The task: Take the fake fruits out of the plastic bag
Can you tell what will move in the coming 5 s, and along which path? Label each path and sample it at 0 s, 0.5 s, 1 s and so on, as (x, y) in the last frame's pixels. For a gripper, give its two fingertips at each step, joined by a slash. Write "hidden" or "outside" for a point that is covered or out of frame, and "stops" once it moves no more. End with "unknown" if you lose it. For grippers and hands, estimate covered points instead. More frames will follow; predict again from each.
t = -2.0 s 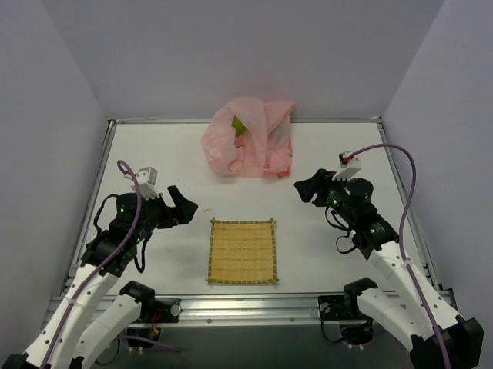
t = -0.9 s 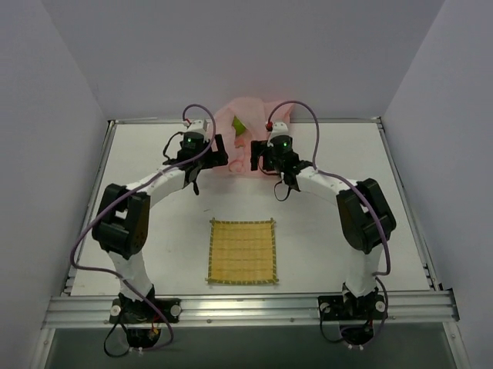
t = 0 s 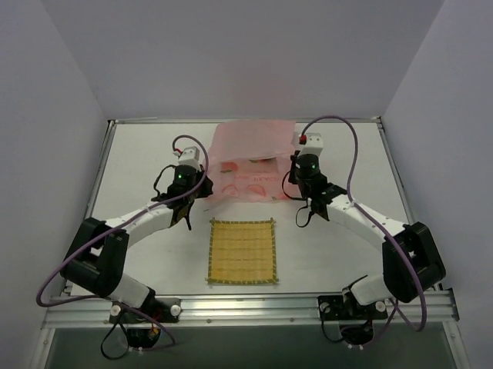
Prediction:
pink plastic bag: (251, 162) (267, 174) (266, 173) (265, 168) (264, 167) (261, 167) (260, 166) (258, 164) (260, 166) (263, 168) (263, 169)
round bumpy green fruit: hidden hidden (250, 180) (255, 169) (253, 167) (248, 165) (246, 164) (242, 170) (232, 214) (226, 245) (235, 242)
orange and green mango: hidden (283, 165) (275, 159) (276, 158) (276, 158) hidden hidden hidden (275, 158) stops
robot's left gripper: (212, 181)/(212, 181) (228, 189)/(228, 189) (240, 182)/(240, 182) (235, 173)/(235, 173) (225, 176)/(225, 176) (223, 179)/(223, 179) (222, 181)/(222, 181) (216, 173)/(216, 173) (221, 175)/(221, 175) (224, 183)/(224, 183) (227, 188)/(227, 188)
robot's right gripper: (293, 165)/(293, 165) (322, 165)/(331, 167) (301, 163)/(310, 163) (260, 186)/(261, 186) (244, 169)/(255, 169) (236, 158)/(257, 163) (235, 154)/(248, 157) (236, 167)/(250, 168) (224, 223)/(238, 217) (218, 252)/(233, 244) (228, 229)/(244, 221)

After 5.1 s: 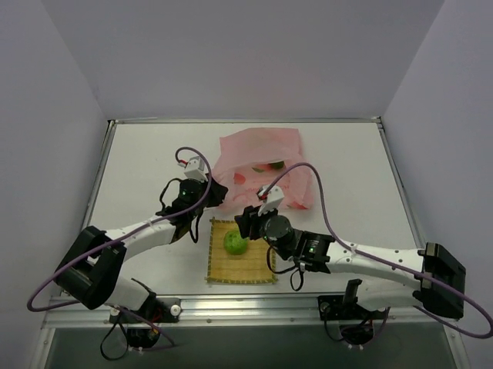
orange and green mango: (275, 158) (276, 158) (272, 159) (271, 159) (274, 161) (263, 179) (256, 219) (255, 233) (256, 237) stops
robot's left gripper: (227, 188)/(227, 188) (236, 191)/(236, 191) (244, 185)/(244, 185) (247, 191)/(247, 191) (248, 189)/(248, 189) (250, 180)/(250, 180) (248, 179)/(248, 179) (245, 183)/(245, 183) stops
robot's right gripper: (235, 217)/(245, 213) (258, 181)/(262, 181) (263, 161)/(283, 160) (264, 157)/(283, 156) (269, 163)/(281, 162) (260, 187)/(272, 186) (251, 235)/(263, 231) (256, 240)/(269, 238) (247, 245)/(267, 240) (263, 206)/(267, 205) (258, 178)/(267, 178)

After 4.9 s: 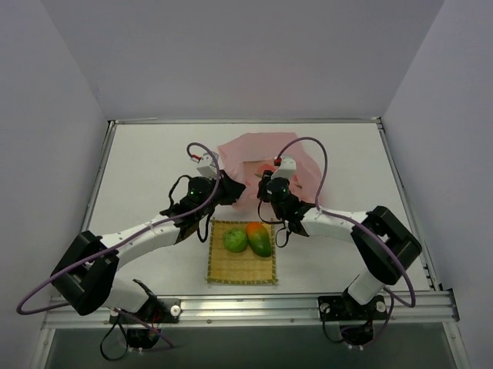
pink plastic bag: (270, 171) (263, 173) (252, 170) (250, 168) (256, 166) (263, 171) (263, 172) (270, 175) (272, 171) (267, 163) (264, 157)
yellow-green pear: hidden hidden hidden hidden (243, 171) (242, 178) (258, 176) hidden hidden hidden hidden
robot's left gripper: (245, 185)/(245, 185) (245, 188)/(245, 188) (241, 202)/(241, 202) (239, 202)/(239, 202) (231, 182)/(231, 182) (224, 170)/(224, 170) (225, 167)/(225, 167) (239, 179)/(239, 179) (250, 183)/(250, 183) (255, 185)/(255, 185) (255, 192)/(255, 192)
robot's right gripper: (260, 182)/(265, 182) (242, 157)/(264, 162) (231, 149)/(251, 155) (233, 149)/(242, 153) (243, 171)/(252, 174) (240, 183)/(243, 183) (245, 191)/(251, 190) (272, 161)/(281, 162) (270, 161)/(292, 159) (269, 151)/(291, 149) (263, 136)/(281, 137)

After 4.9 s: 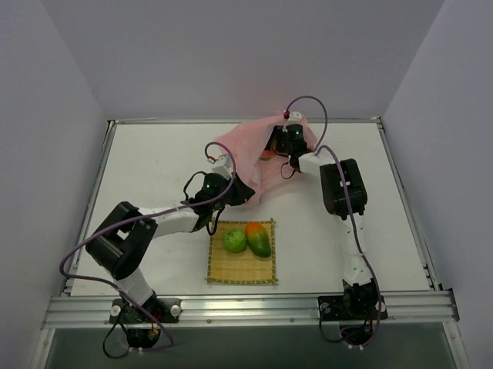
yellow-green pear: hidden hidden (260, 165) (257, 176) (240, 233) (228, 271) (228, 273) (231, 265) stops
robot's left gripper: (255, 191)/(255, 191) (253, 193)/(253, 193) (253, 166)/(253, 166) (239, 165)/(239, 165) (236, 171)/(236, 171) (235, 175)/(235, 175) (235, 177)/(235, 177) (233, 175)/(233, 175) (231, 179)/(231, 179) (210, 175)/(231, 174) (168, 174)/(194, 176)
robot's right gripper: (265, 139)/(285, 139) (266, 135)/(278, 137) (251, 169)/(264, 169) (257, 174)/(271, 172) (230, 260)/(241, 249) (219, 285)/(234, 275) (219, 282)/(237, 273) (221, 280)/(244, 269) (244, 237)/(251, 235) (240, 211)/(263, 204) (289, 192)/(316, 191)

